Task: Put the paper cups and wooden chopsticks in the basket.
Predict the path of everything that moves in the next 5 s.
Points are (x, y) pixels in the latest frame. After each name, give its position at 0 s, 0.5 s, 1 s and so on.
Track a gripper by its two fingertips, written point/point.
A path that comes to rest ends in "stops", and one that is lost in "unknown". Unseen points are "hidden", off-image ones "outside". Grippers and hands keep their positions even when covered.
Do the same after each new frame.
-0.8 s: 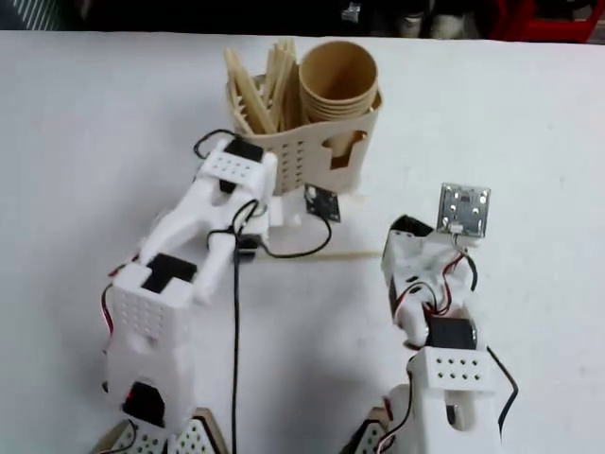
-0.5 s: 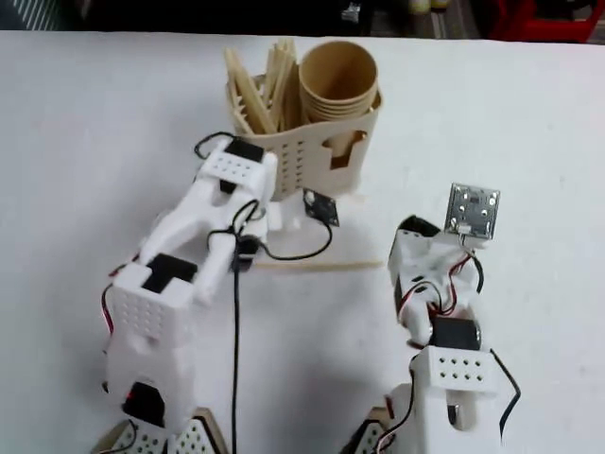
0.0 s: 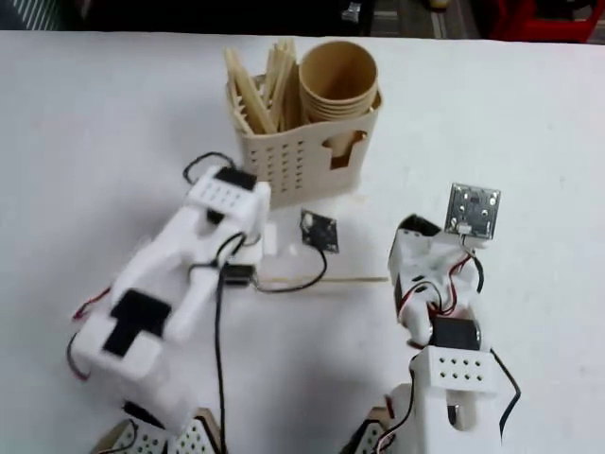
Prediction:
wooden chopstick: (297, 280) (295, 275) (295, 275) (294, 272) (298, 255) (306, 236) hidden hidden (288, 77) (289, 96) (290, 114)
left gripper: (242, 269)/(242, 282) (247, 260)/(249, 278) (292, 262)/(296, 280) (307, 264)/(310, 278) (307, 250)/(309, 259) (302, 197)/(306, 205) (288, 113)/(295, 118) (282, 62)/(291, 65) (276, 69)/(285, 72) (223, 111)/(230, 113) (169, 153)/(175, 154)
right gripper: (411, 216)/(417, 216) (415, 215)/(421, 216) (428, 214)/(434, 214) (436, 214)/(442, 215) (445, 214)/(451, 215) (453, 213)/(458, 214) (453, 213)/(458, 214) (453, 213)/(458, 214) (450, 213)/(456, 214) (438, 215)/(444, 216) (426, 217)/(431, 217)

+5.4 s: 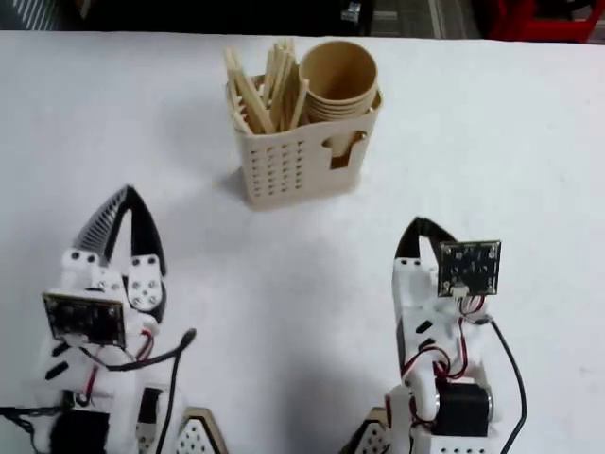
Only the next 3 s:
left gripper: (127, 186)/(131, 187) (145, 232)/(150, 234) (163, 279)/(169, 280) (172, 300)/(179, 302) stops
right gripper: (416, 219)/(422, 219) (405, 255)/(411, 255) (394, 292)/(400, 291) (388, 310)/(395, 309) stops

